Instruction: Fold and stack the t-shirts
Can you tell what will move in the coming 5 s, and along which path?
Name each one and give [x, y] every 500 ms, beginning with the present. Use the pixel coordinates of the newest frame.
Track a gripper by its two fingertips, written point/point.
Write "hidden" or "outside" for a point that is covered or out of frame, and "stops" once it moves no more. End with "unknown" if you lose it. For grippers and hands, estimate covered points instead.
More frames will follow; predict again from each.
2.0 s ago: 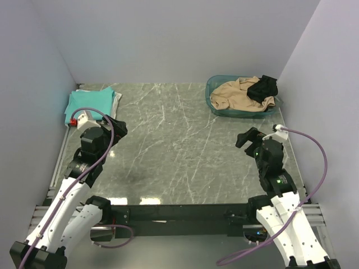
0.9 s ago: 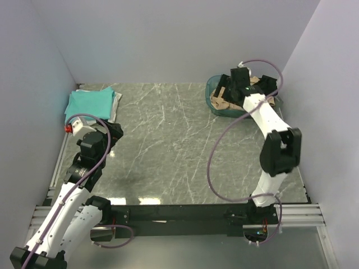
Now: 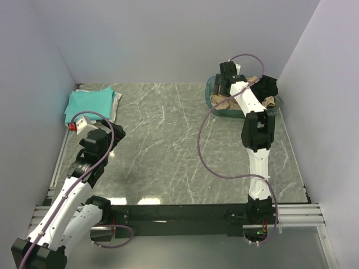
tan t-shirt: [240, 96] [240, 96] [240, 96] [240, 96] [240, 96] [239, 96] [238, 95] [238, 95] [238, 94] [234, 87] [201, 71]
robot's right gripper: [219, 94]/[235, 97] [224, 92]/[239, 95] [229, 95]/[231, 95] [228, 94]/[228, 94] [229, 98]/[232, 99] [231, 86]/[231, 86] [245, 27]/[245, 27] [225, 64]/[240, 66] [224, 96]/[233, 96] [230, 73]/[230, 73] [209, 29]/[210, 29]

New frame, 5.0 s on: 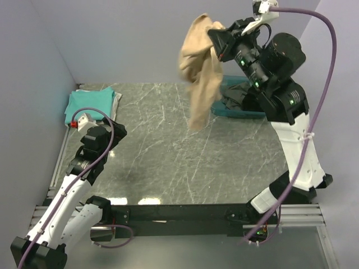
tan t-shirt: [202, 66] [181, 155] [186, 162] [187, 164] [187, 164] [186, 163] [187, 160] [189, 156] [192, 154] [191, 154] [188, 150]
robot's left gripper: [108, 138]/[123, 126] [109, 143]/[122, 129] [128, 164]/[142, 152] [148, 198]/[164, 193] [167, 209]/[185, 212] [162, 214]/[176, 217] [165, 209]/[165, 209] [149, 175]/[150, 175] [146, 170]/[146, 170] [145, 167]/[145, 167] [145, 161]/[145, 161]
robot's right gripper: [211, 29]/[212, 29] [205, 106]/[209, 106] [220, 126]/[235, 132] [209, 140]/[225, 143] [211, 143]/[226, 146] [213, 145]/[228, 148] [213, 145]/[229, 148] [193, 165]/[209, 163] [190, 193]/[203, 187] [200, 190]/[201, 190] [210, 161]/[210, 161]

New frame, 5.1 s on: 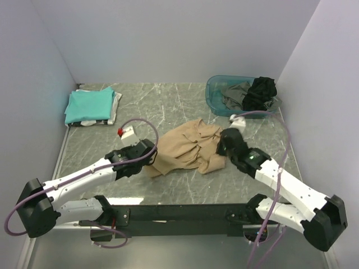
tan t-shirt: [187, 149] [189, 129] [176, 107] [173, 124] [180, 156] [172, 170] [172, 169] [172, 168] stops
robot's left gripper: [144, 155]/[144, 155] [127, 103]/[127, 103] [68, 59]/[68, 59] [18, 36]/[18, 36] [121, 55]/[121, 55] [147, 106]/[147, 106] [139, 103]/[139, 103] [119, 97]/[130, 92] [123, 112]/[139, 104] [124, 146]/[140, 137] [124, 142]/[140, 133]
robot's right gripper: [219, 144]/[219, 144] [255, 97]/[255, 97] [306, 64]/[306, 64] [347, 83]/[347, 83] [266, 88]/[266, 88] [236, 122]/[236, 122] [235, 115]/[235, 115] [222, 118]/[235, 124] [221, 129]/[236, 135] [222, 138]/[236, 144] [222, 139]/[237, 144]

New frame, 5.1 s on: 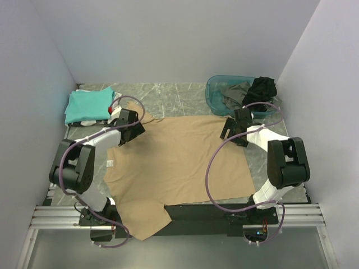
tan t-shirt: [171, 166] [171, 161] [171, 159] [171, 158] [171, 157] [171, 157] [171, 157] [171, 157] [171, 156] [171, 155] [171, 153]
robot's left gripper: [125, 140]/[140, 131] [127, 133]/[142, 124] [128, 127]/[143, 119] [130, 141]/[147, 132] [133, 195]/[153, 189] [133, 215]/[147, 212] [136, 217]/[141, 216] [137, 216]/[137, 216] [138, 209]/[138, 209] [138, 201]/[138, 201] [135, 192]/[135, 192]
robot's right gripper: [223, 138]/[237, 144] [225, 137]/[240, 142] [227, 129]/[241, 135] [232, 126]/[246, 133] [232, 129]/[247, 137] [232, 130]/[247, 138] [235, 136]/[250, 146] [221, 168]/[238, 175] [220, 190]/[233, 198] [222, 193]/[230, 198] [227, 189]/[227, 189]

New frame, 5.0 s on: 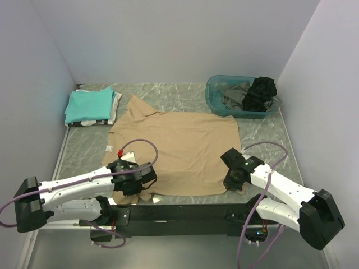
tan t-shirt: [171, 153] [171, 148] [171, 143] stops
robot's left gripper: [135, 191]/[135, 190] [134, 177]/[134, 177] [132, 158]/[132, 158] [134, 145]/[135, 145] [125, 136]/[142, 131] [119, 147]/[137, 139] [128, 155]/[142, 149] [124, 155]/[133, 150] [124, 155]/[131, 152] [127, 160]/[135, 155] [130, 160]/[135, 157]
robot's right gripper: [227, 188]/[227, 188] [226, 173]/[226, 173] [228, 161]/[228, 161] [225, 154]/[225, 154] [221, 142]/[235, 145] [219, 145]/[235, 148] [215, 151]/[230, 154] stops

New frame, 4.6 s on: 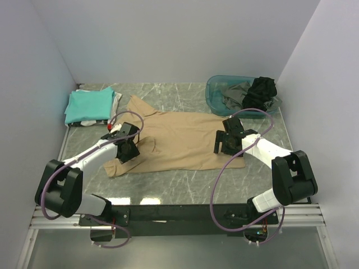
robot's left gripper: [127, 160]/[135, 156] [130, 160]/[135, 158] [132, 160]/[132, 160] [127, 153]/[127, 153] [126, 149]/[127, 149] [124, 154]/[128, 151] [126, 151]/[127, 151] [123, 141]/[123, 141] [120, 130]/[120, 130] [123, 124]/[123, 124] [114, 131]/[130, 126]

